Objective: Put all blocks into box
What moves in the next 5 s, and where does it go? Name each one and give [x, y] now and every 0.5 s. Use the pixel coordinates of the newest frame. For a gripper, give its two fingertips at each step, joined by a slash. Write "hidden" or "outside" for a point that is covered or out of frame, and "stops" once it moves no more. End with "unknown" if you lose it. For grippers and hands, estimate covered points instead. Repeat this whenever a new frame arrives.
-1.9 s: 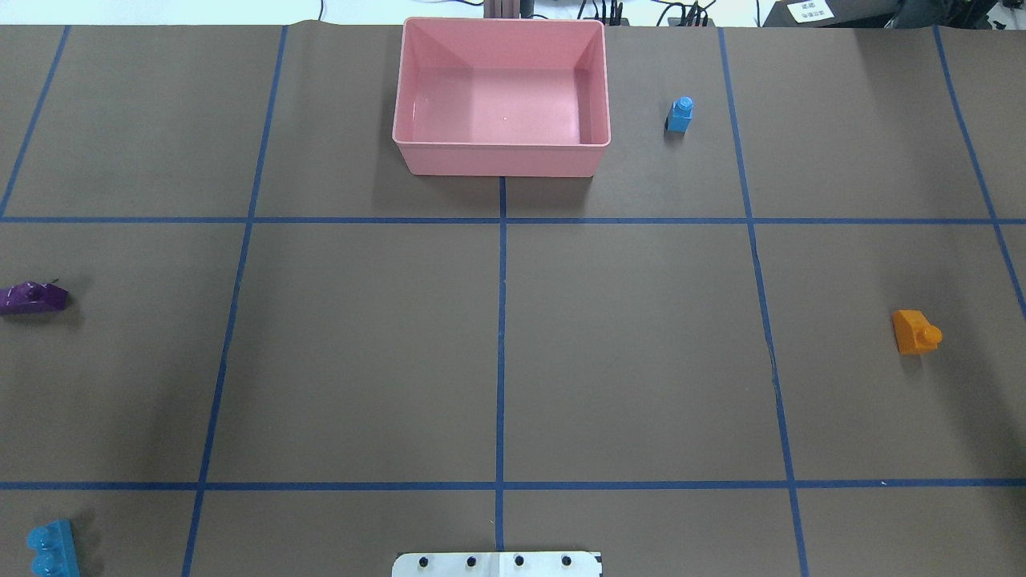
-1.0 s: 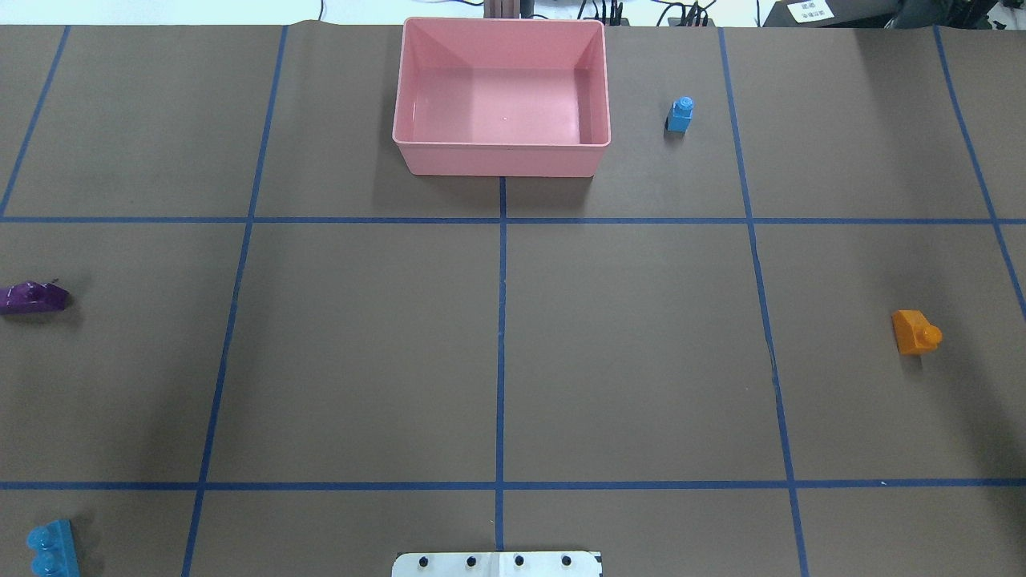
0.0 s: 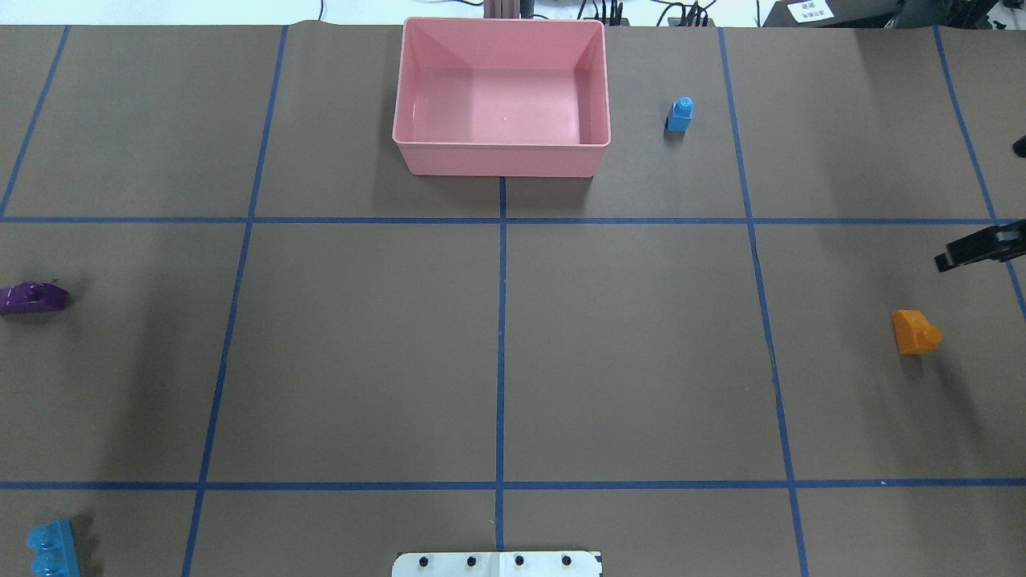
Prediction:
orange block: [915, 332] [915, 332] [915, 332] [885, 304] [794, 206] [693, 117] [586, 64] [555, 87] [542, 108] [540, 124] [540, 125]
robot's left gripper: outside outside outside outside outside outside outside outside outside outside outside/[26, 281]
robot's right gripper: [928, 270]/[984, 261] [893, 327]/[951, 323] [899, 342]/[948, 338] [894, 339]/[914, 337] [815, 237]/[835, 236] [673, 119]/[696, 121] [558, 63]/[580, 66] [538, 94]/[558, 96] [522, 97]/[569, 100] [543, 36]/[606, 38] [642, 57]/[707, 54]

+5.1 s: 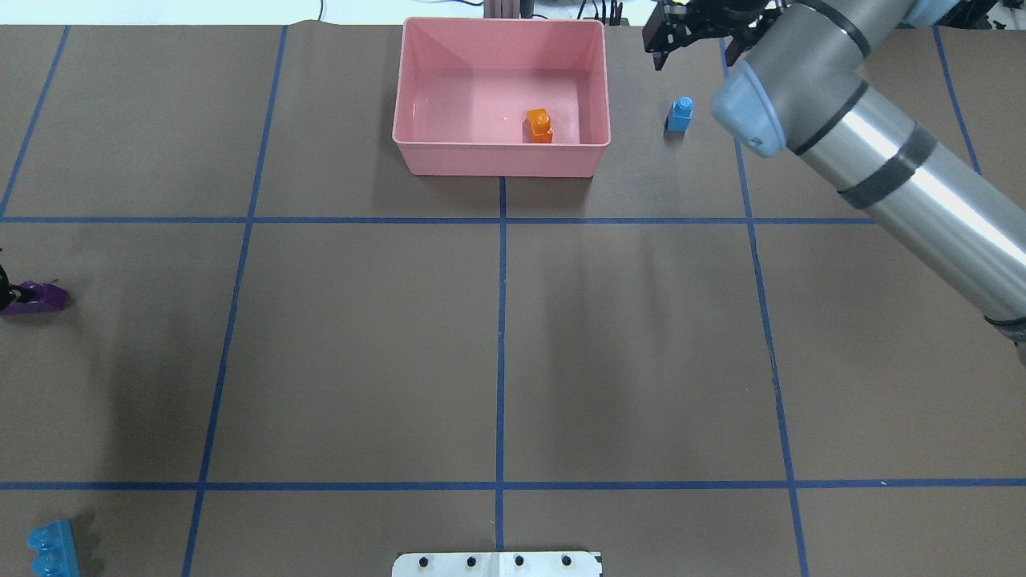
purple block: [30, 298] [31, 298] [34, 298] [35, 301] [34, 302] [24, 303] [65, 253] [170, 140] [276, 50] [380, 42] [444, 72]
robot's left gripper: [2, 256]/[33, 296] [22, 284]/[41, 331] [31, 282]/[48, 328] [45, 282]/[56, 317] [45, 283]/[55, 316] [40, 281]/[48, 299] [69, 226]/[83, 236] [164, 109]/[182, 110] outside [389, 4]/[412, 1] [432, 52]/[453, 49]
robot's right gripper: [660, 65]/[724, 61] [687, 75]/[752, 70] [687, 75]/[752, 69] [684, 74]/[749, 68] [682, 74]/[747, 69] [690, 76]/[755, 70] [719, 71]/[783, 62] [742, 75]/[803, 63] [743, 80]/[800, 69] [734, 82]/[789, 71] [704, 95]/[758, 89]

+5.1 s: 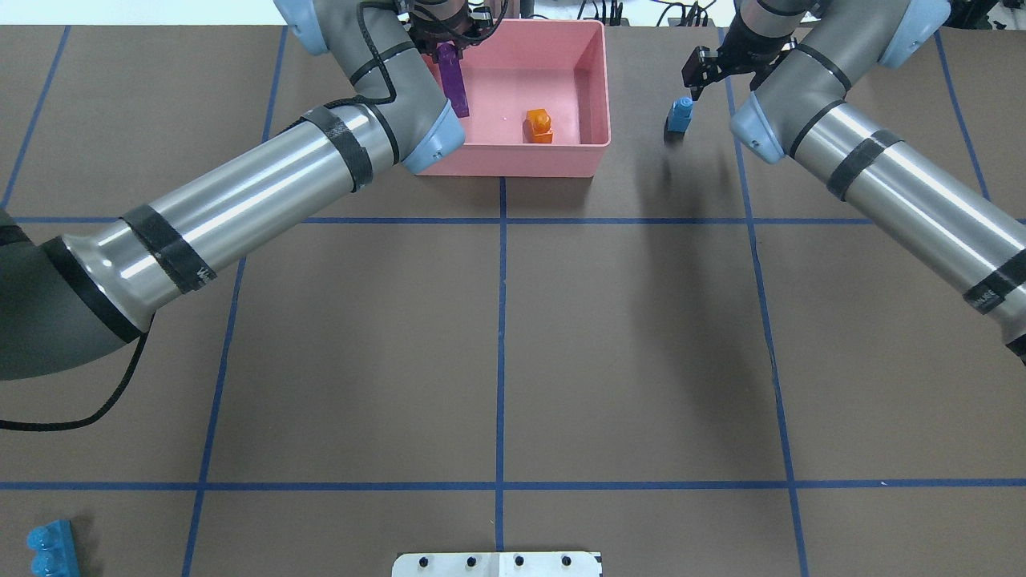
purple block: [452, 79] [465, 112] stops
small blue block: [680, 115] [680, 115] [680, 115] [677, 114] hidden hidden [568, 56] [546, 92] stops
robot's left gripper: [437, 56]/[458, 52] [431, 61]/[488, 52] [435, 63]/[492, 54] [438, 67]/[495, 59] [439, 66]/[497, 59] [400, 64]/[458, 61] [314, 53]/[369, 56] [285, 71]/[339, 74] [203, 133]/[255, 139] [71, 247]/[131, 248] [47, 400]/[106, 389]
robot's right gripper: [697, 95]/[750, 90] [678, 91]/[731, 91] [657, 104]/[706, 107] [666, 112]/[690, 113] [671, 64]/[690, 65] outside [563, 19]/[584, 25] [556, 25]/[610, 38] [575, 14]/[637, 24] [623, 37]/[686, 45] [640, 46]/[703, 54]

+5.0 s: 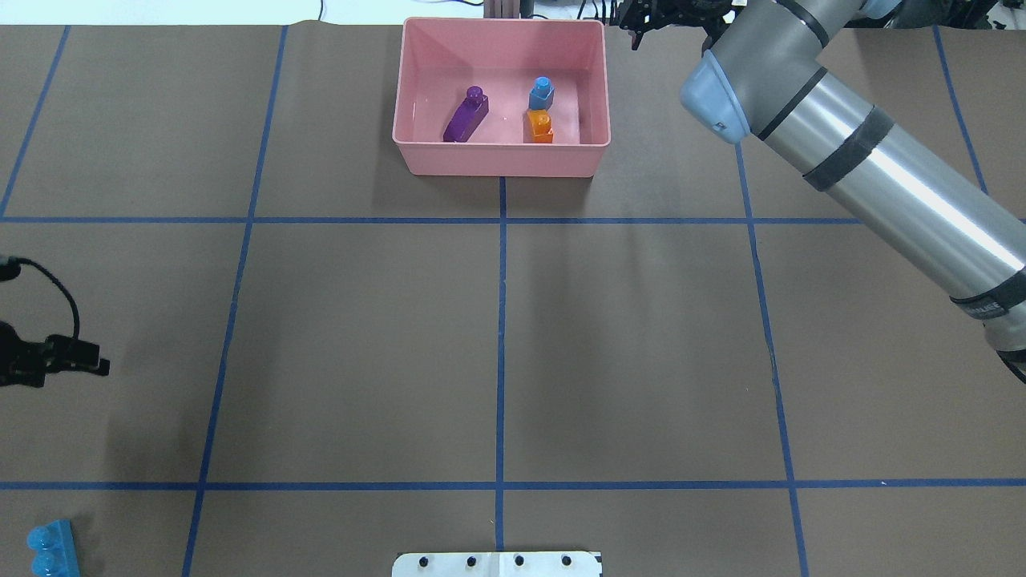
long blue block: [53, 553] [53, 553] [53, 553] [54, 553] [57, 555] [80, 546] [178, 448] [288, 301] [359, 191] [429, 82] [481, 54]
robot's left gripper: [48, 389]/[108, 379] [33, 501]/[100, 487] [29, 546]/[99, 535] [29, 556]/[90, 546] [46, 556]/[71, 552] [70, 550]/[92, 547] [163, 439]/[182, 434] [283, 262]/[302, 253] [377, 116]/[396, 105] [434, 29]/[452, 19] [464, 38]/[482, 28]
robot's right gripper: [639, 45]/[703, 53] [643, 49]/[706, 57] [643, 49]/[706, 56] [642, 47]/[706, 54] [640, 47]/[704, 55] [642, 48]/[705, 55] [659, 53]/[723, 55] [695, 59]/[758, 58] [734, 69]/[796, 66] [768, 90]/[829, 86] [793, 112]/[855, 109]

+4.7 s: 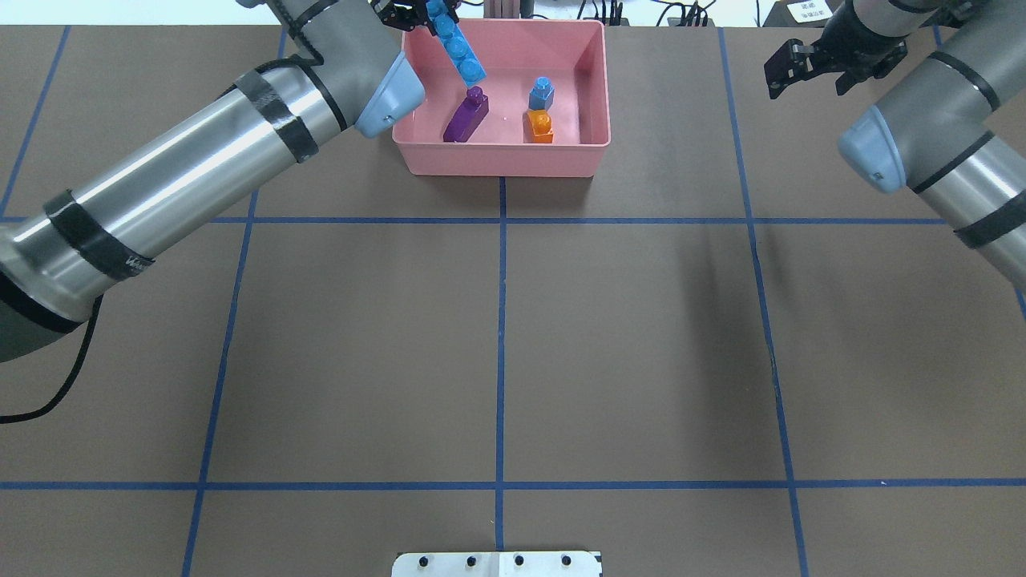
long blue block: [455, 42] [496, 62] [521, 112] [526, 123] stops
robot's left gripper: [437, 26]/[455, 16] [478, 48]/[497, 37] [485, 72]/[538, 47] [425, 78]/[490, 76] [263, 68]/[326, 85] [133, 48]/[192, 76] [122, 46]/[181, 75] [124, 47]/[183, 76] stops
robot's right gripper: [783, 101]/[844, 98] [800, 119]/[861, 116] [856, 164]/[919, 160] [980, 256]/outside outside outside outside outside outside outside outside

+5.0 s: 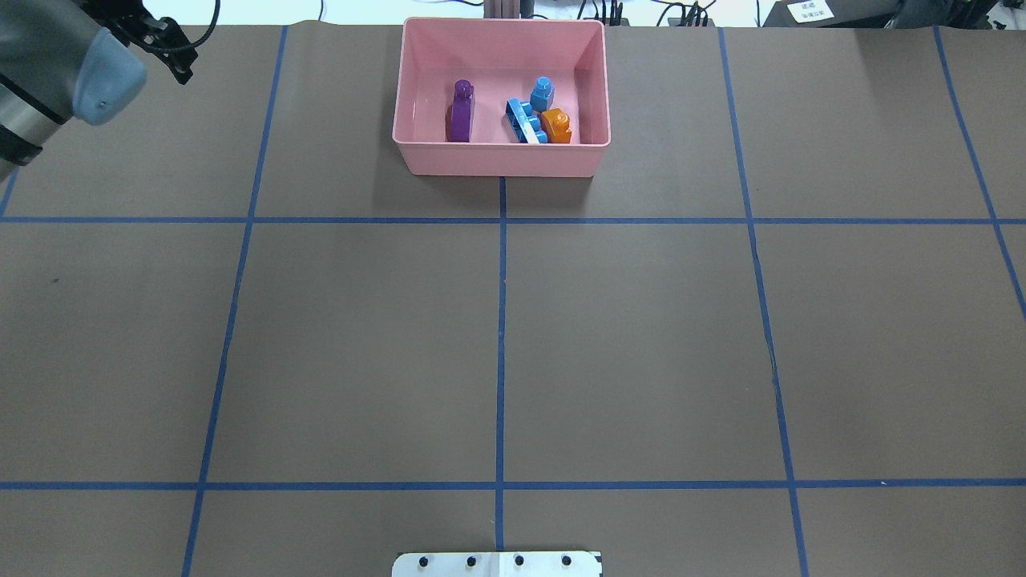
green block: hidden hidden hidden hidden [956, 153] [818, 95] [742, 77] hidden hidden hidden [566, 64]
robot's left gripper: [128, 52]/[185, 80] [130, 53]/[188, 81] [116, 69]/[173, 96] [66, 104]/[126, 130] outside/[26, 149] outside outside outside outside outside outside
robot's right gripper: outside outside outside outside [946, 144]/[969, 142] [809, 86]/[834, 87] [658, 62]/[682, 65] [565, 70]/[586, 73] [554, 75]/[593, 77] [604, 43]/[664, 44] [758, 62]/[819, 57]

